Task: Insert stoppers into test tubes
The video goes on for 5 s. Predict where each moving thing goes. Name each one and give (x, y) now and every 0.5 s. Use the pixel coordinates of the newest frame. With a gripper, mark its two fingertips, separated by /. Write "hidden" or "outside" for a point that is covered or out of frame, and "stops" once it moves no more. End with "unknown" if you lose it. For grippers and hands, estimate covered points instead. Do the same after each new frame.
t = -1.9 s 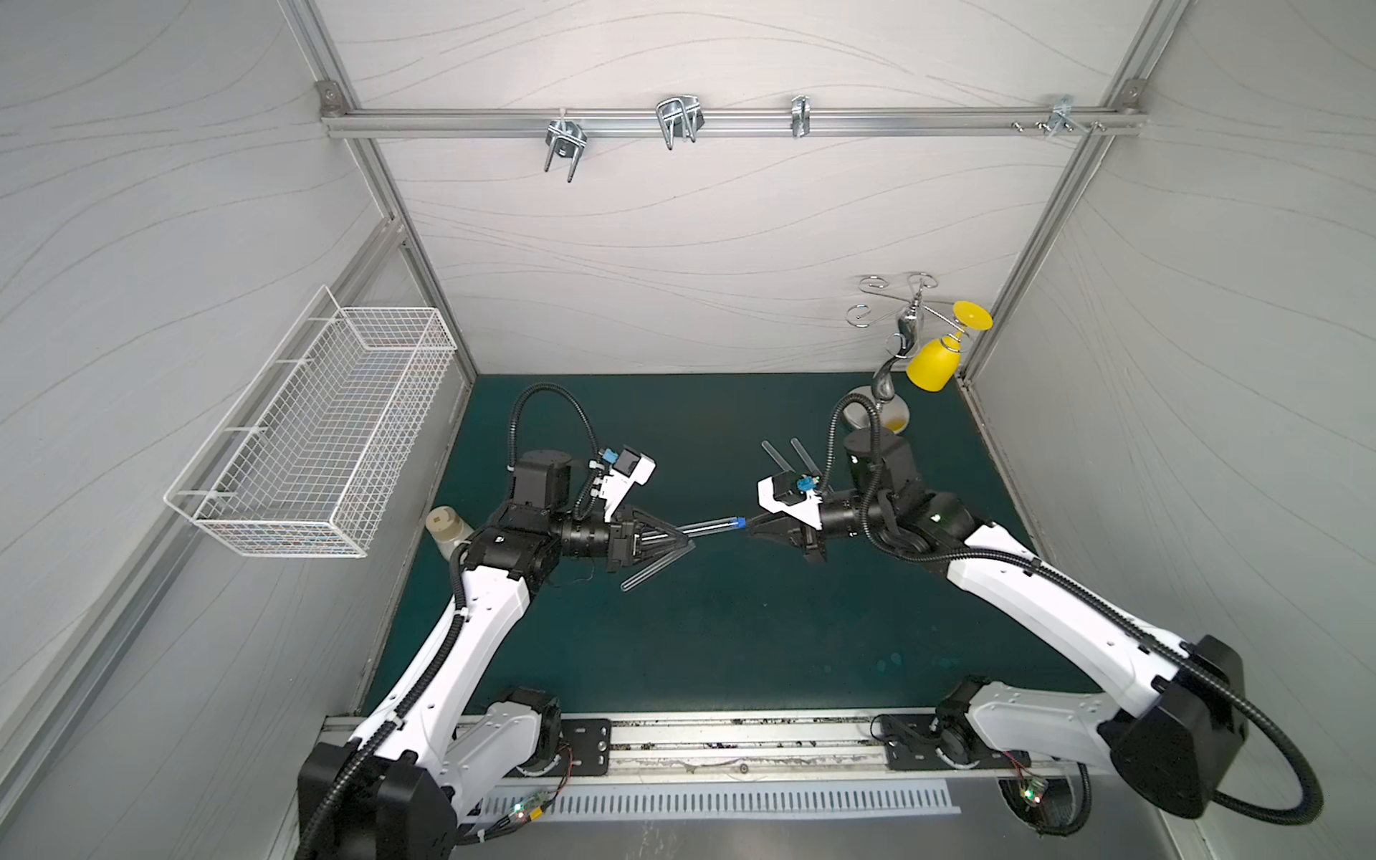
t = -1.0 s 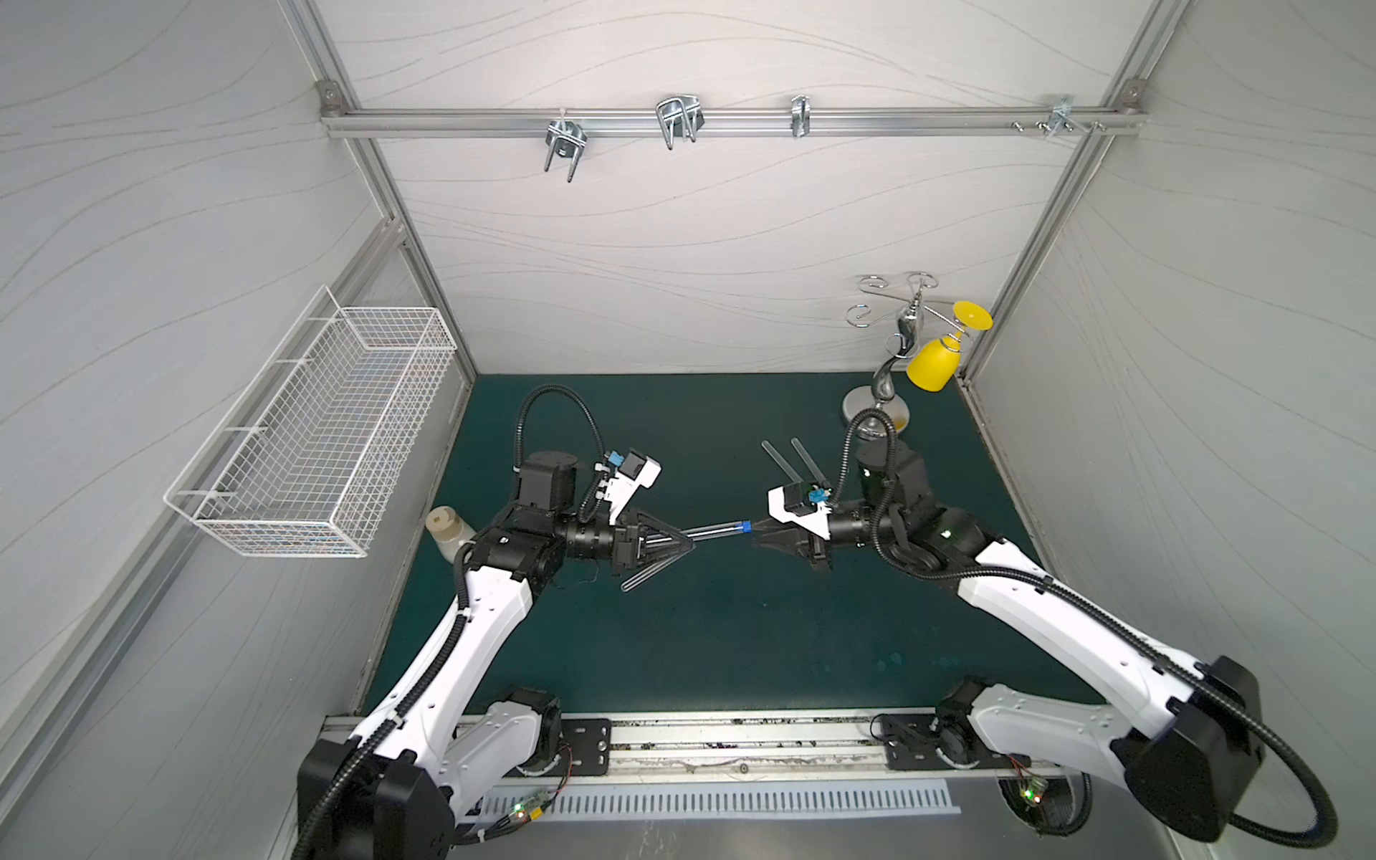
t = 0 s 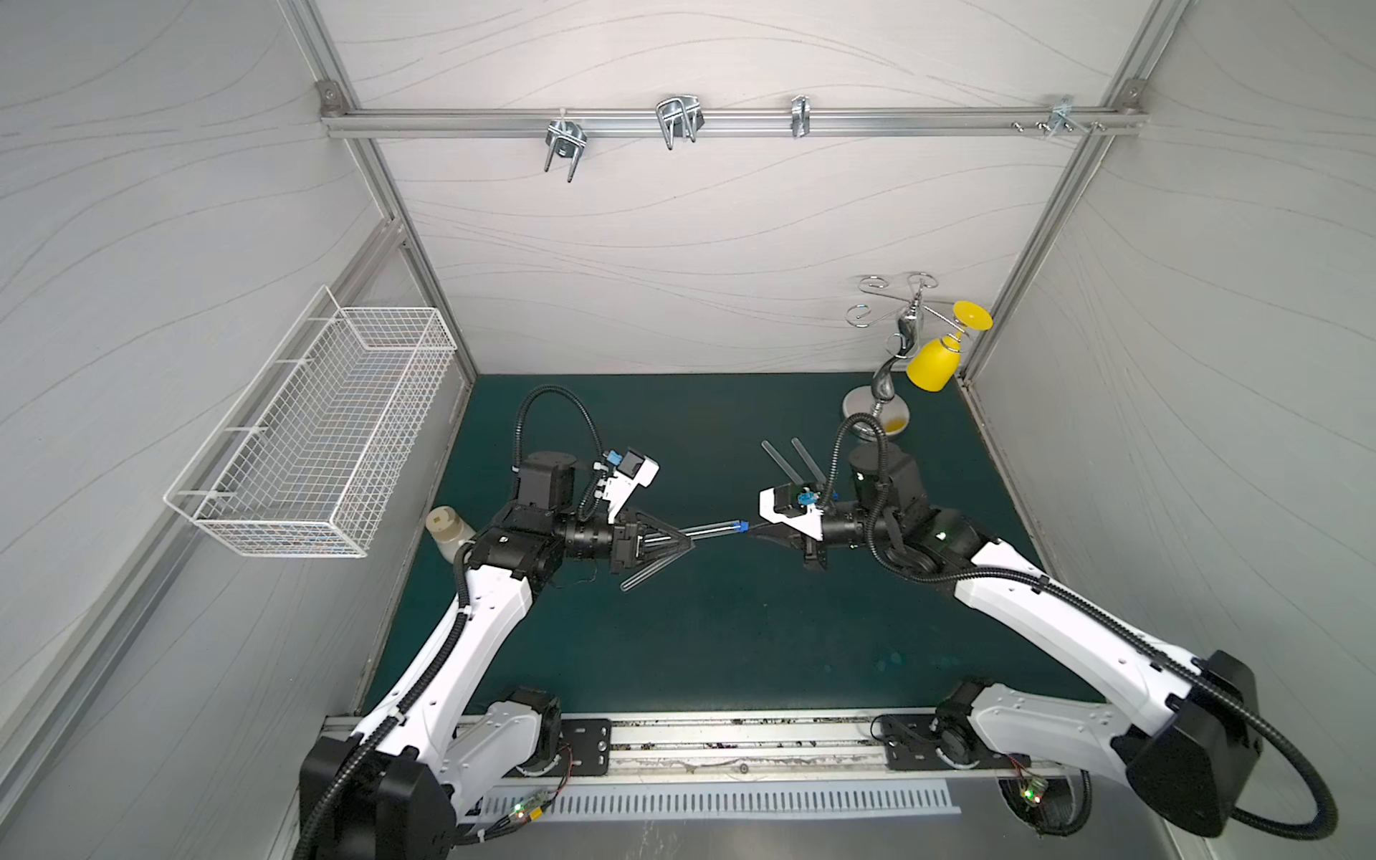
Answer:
clear test tube with blue stopper: (699, 531) (697, 531) (695, 533) (698, 536) (705, 544) (707, 546) (706, 546) (704, 545) (702, 544) (720, 516) (760, 483)
left gripper: (688, 533)/(690, 544) (688, 533)/(690, 544) (686, 535)/(688, 546) (687, 539)/(690, 548) (693, 544)/(693, 555) (696, 546)/(696, 557) (695, 543)/(696, 558) (693, 540)/(695, 559) (691, 536)/(695, 561) (682, 523)/(679, 539) (660, 515)/(654, 528)
right gripper: (748, 522)/(748, 535) (746, 522)/(748, 533) (744, 522)/(747, 533) (749, 527)/(751, 540) (761, 535)/(762, 547) (773, 542)/(775, 558) (765, 542)/(767, 558) (749, 540)/(751, 554) (733, 538)/(735, 549) (756, 520)/(753, 531) (786, 495)/(780, 504)

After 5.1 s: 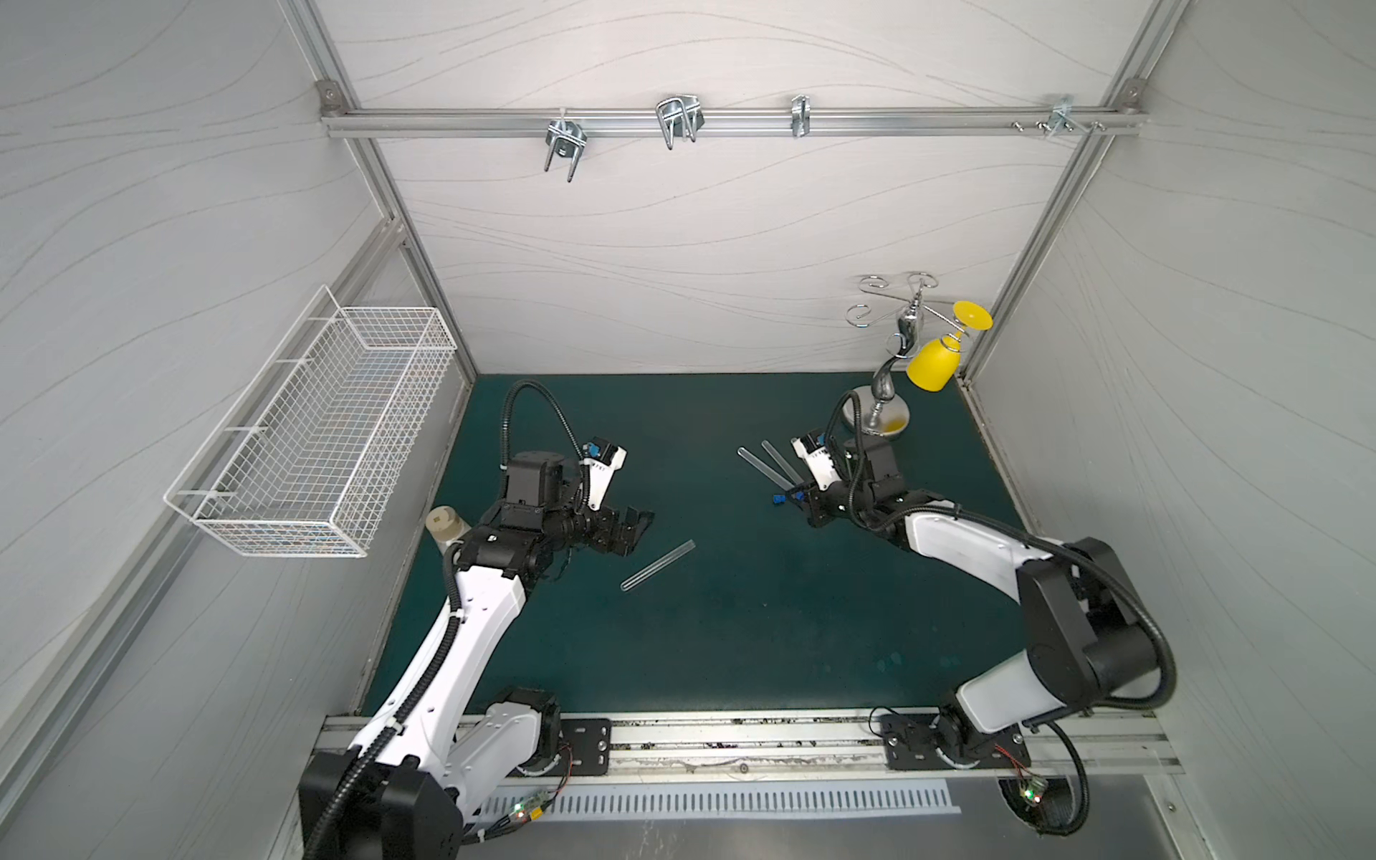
left gripper: (654, 514)/(647, 527) (654, 515)/(648, 528) (656, 517)/(649, 530) (656, 518)/(649, 531) (662, 540)/(647, 559) (664, 548)/(647, 570) (694, 497)/(679, 516) (687, 501)/(674, 519) (666, 534)/(651, 549) (658, 557)/(641, 574) (658, 557)/(641, 574)
right gripper: (793, 488)/(787, 497) (790, 480)/(783, 488) (792, 478)/(783, 487) (793, 479)/(785, 490) (800, 467)/(793, 482) (832, 469)/(828, 486) (811, 473)/(804, 488) (804, 479)/(799, 494) (803, 480)/(796, 493) (793, 475)/(783, 484) (791, 479)/(780, 488)

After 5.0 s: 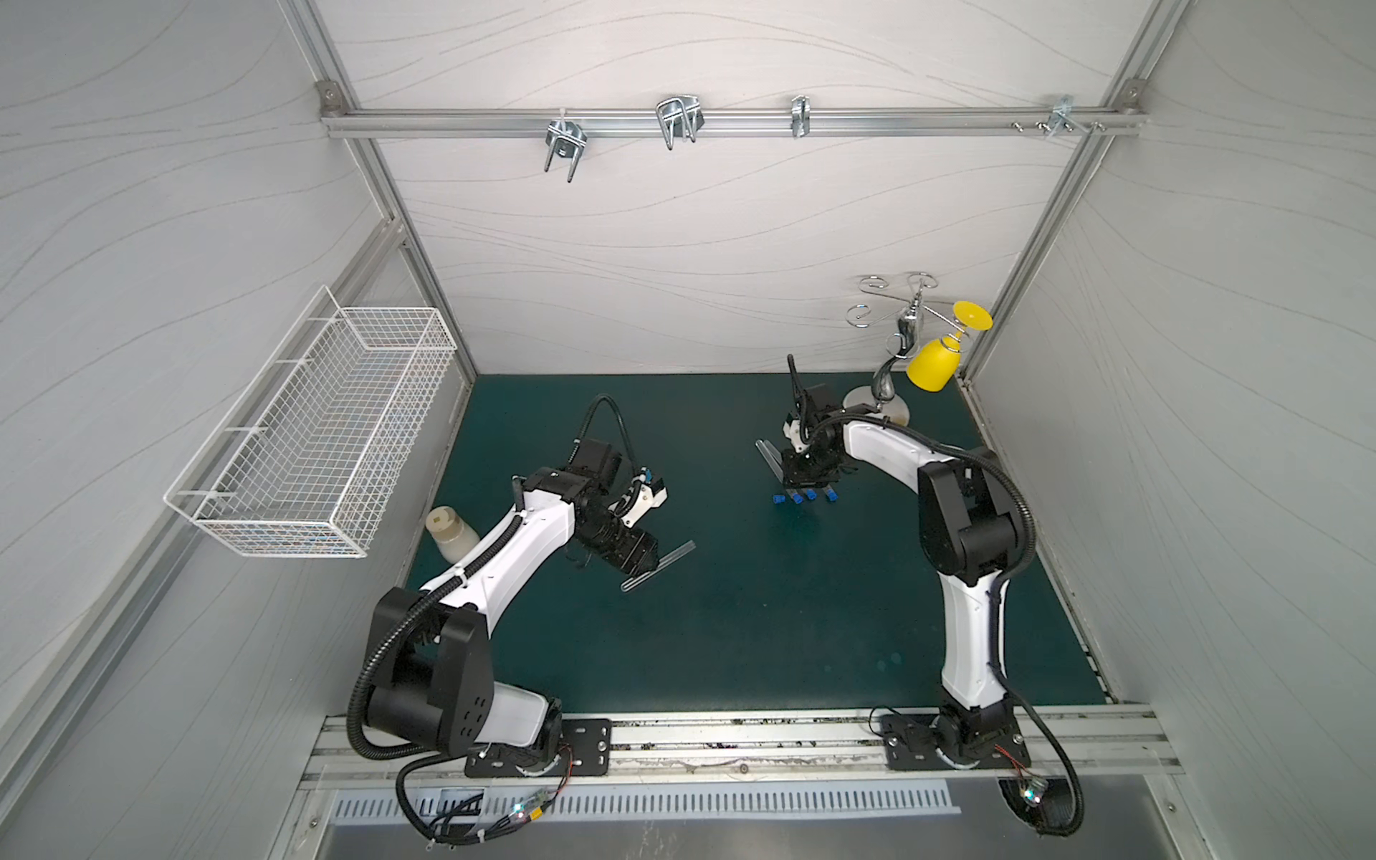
clear test tube with blue stopper: (778, 473) (767, 476) (755, 479) (743, 487) (729, 516) (718, 539) (713, 535) (704, 523) (709, 506) stops
left gripper: (658, 557)/(641, 574) (665, 535)/(651, 551) (672, 514)/(662, 528) (680, 499)/(674, 512) (694, 513)/(689, 525) (705, 525)/(701, 536) (702, 525)/(698, 536) (690, 515)/(689, 526) (692, 502)/(692, 510) stops
right gripper: (791, 479)/(780, 488) (784, 488)/(775, 496) (777, 496)/(770, 505) (769, 507)/(763, 516) (755, 525)/(751, 535) (743, 540)/(741, 550) (747, 534)/(746, 547) (768, 512)/(770, 530) (769, 505)/(770, 522) (767, 501)/(767, 516) (763, 499)/(763, 512)

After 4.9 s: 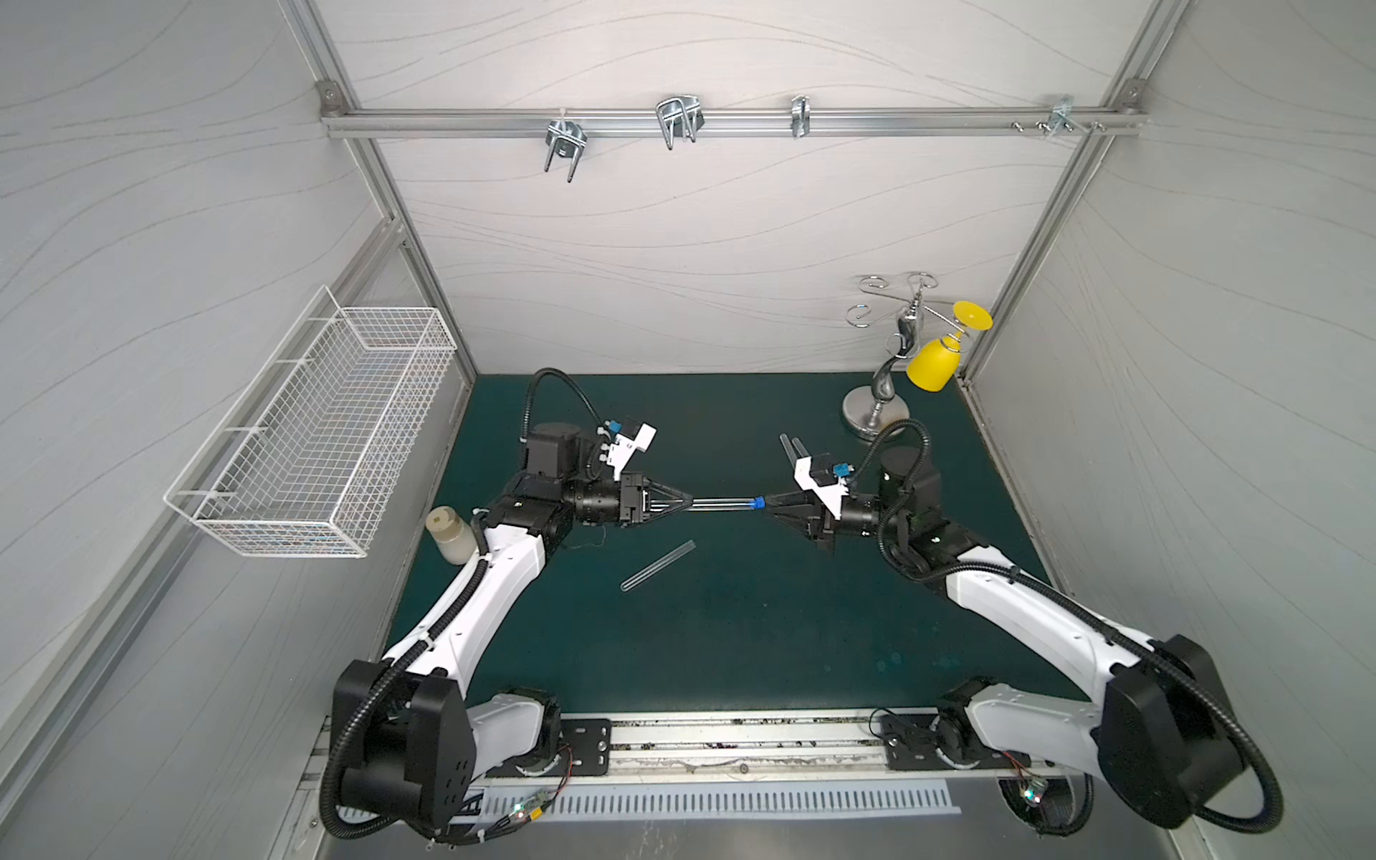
right gripper: (763, 499)/(763, 512) (760, 500)/(760, 512) (757, 501)/(757, 512) (759, 504)/(759, 515) (761, 507)/(761, 518) (759, 511)/(759, 521) (756, 515)/(756, 524) (754, 518)/(755, 527) (753, 517)/(755, 527) (762, 516)/(764, 528) (787, 528)/(788, 546)

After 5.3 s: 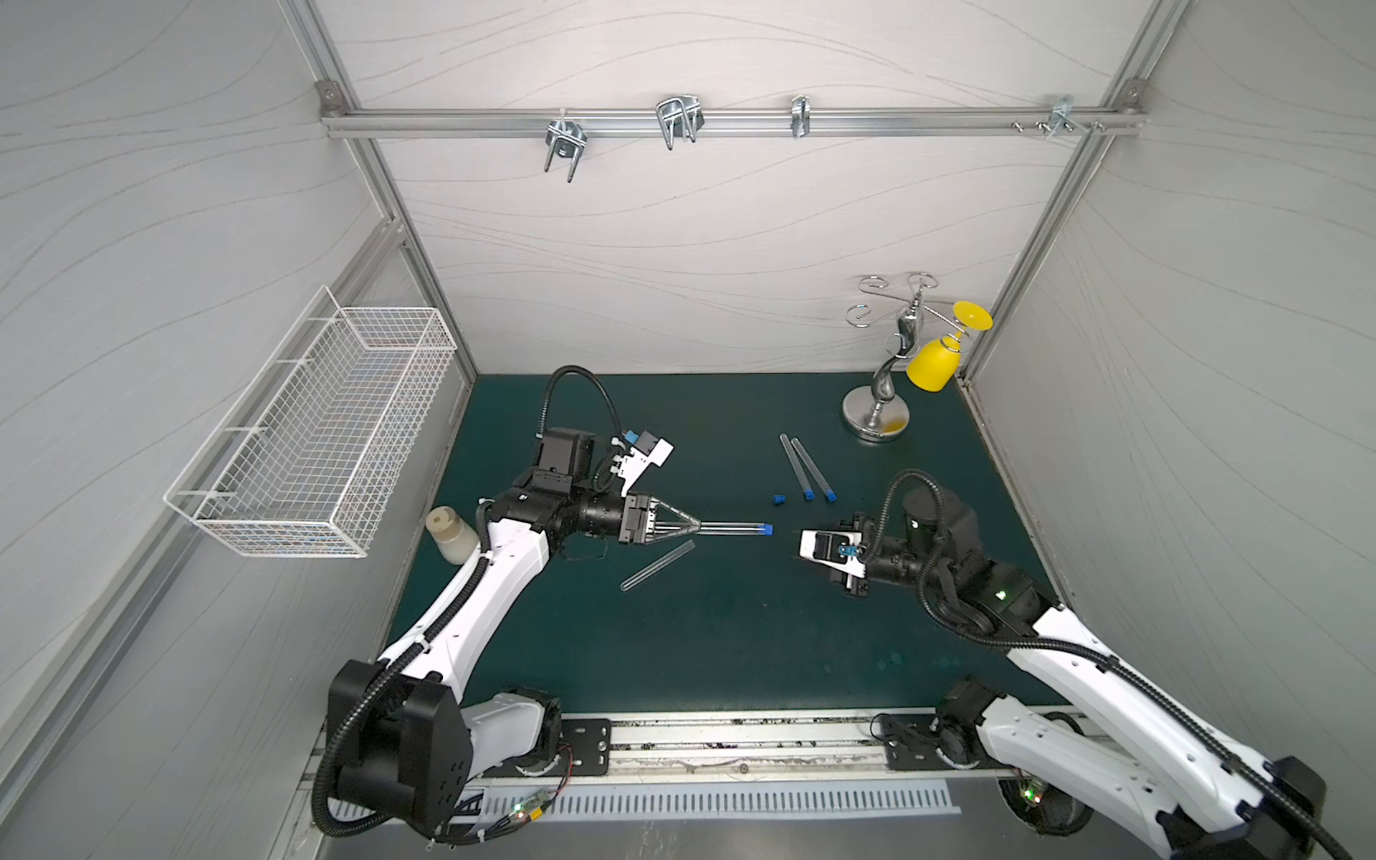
clear test tube with blue stopper: (718, 529) (715, 529) (711, 529) (745, 500) (780, 471) stops
left gripper: (701, 522)/(701, 531) (698, 524)/(698, 532) (697, 525)/(697, 533) (670, 515)/(669, 526) (643, 509)/(640, 522) (645, 528)/(637, 544) (647, 546)/(634, 565) (651, 574)/(634, 590) (652, 584)/(639, 598) (655, 582)/(650, 594) (659, 574)/(658, 586)
right gripper: (800, 537)/(800, 555) (762, 529)/(763, 543) (730, 522)/(732, 533) (765, 504)/(763, 514) (801, 485)/(794, 494) (796, 480)/(788, 489) (791, 475)/(783, 484) (813, 467)/(811, 487) (853, 486)/(863, 518) (862, 517)/(873, 549) (845, 514)/(857, 542)

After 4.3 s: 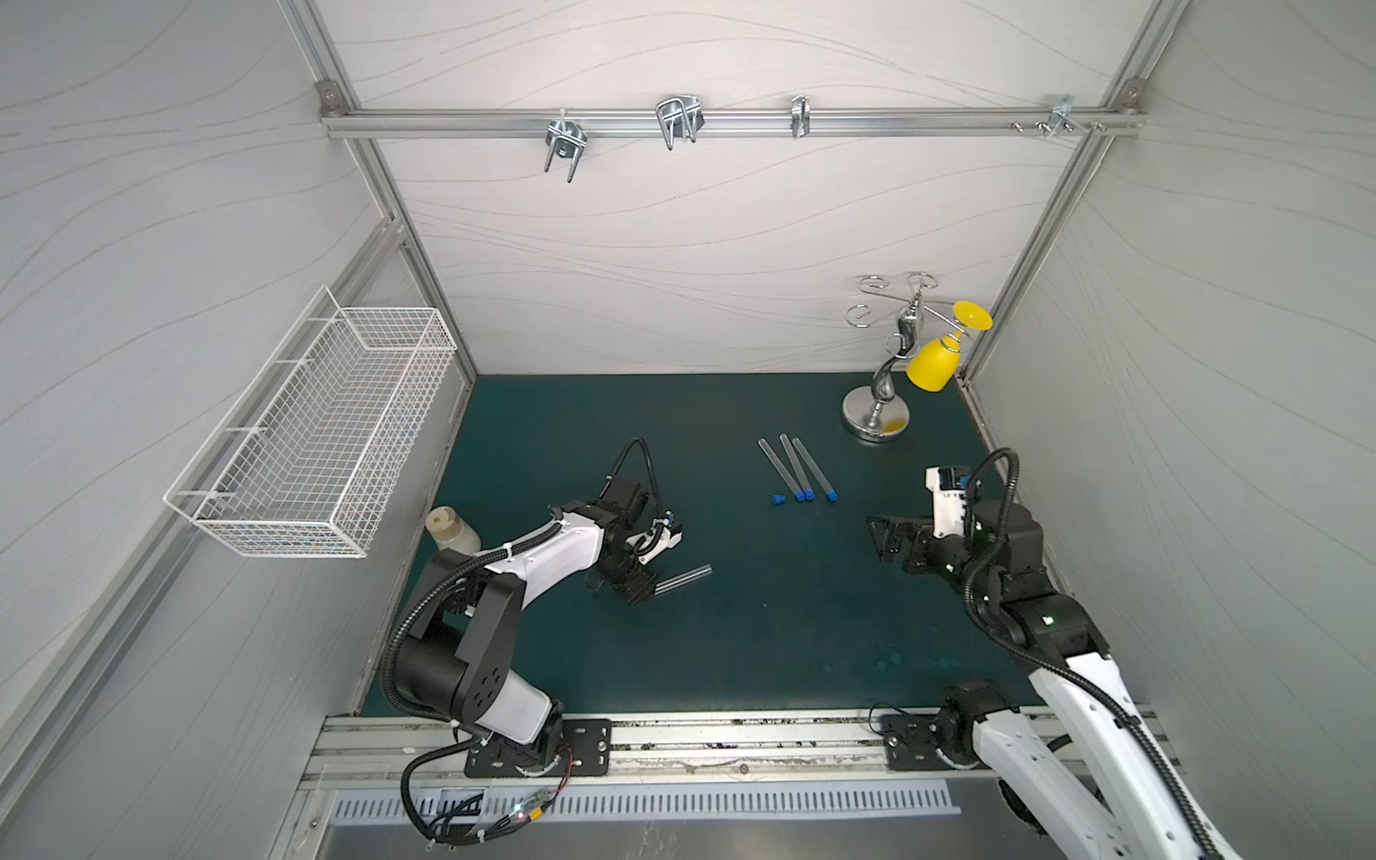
clear open test tube: (673, 583) (678, 571) (684, 560) (689, 551) (692, 553) (691, 557) (685, 556) (684, 543) (682, 530) stops
left gripper: (654, 585)/(647, 598) (657, 577)/(655, 589) (661, 569)/(662, 581) (664, 564)/(669, 575) (664, 568)/(668, 579) (661, 572)/(666, 583) (659, 568)/(663, 579) (665, 549)/(668, 560) (671, 530)/(672, 540) (675, 518)/(675, 528) (675, 517)/(676, 527)
right gripper: (869, 518)/(879, 553) (852, 515)/(863, 545) (835, 512)/(847, 537) (809, 511)/(819, 531) (750, 520)/(751, 533) (714, 531)/(718, 541) (708, 535)/(712, 544) (710, 524)/(713, 532) (712, 512)/(715, 521) (711, 504)/(714, 513) (705, 502)/(708, 511)

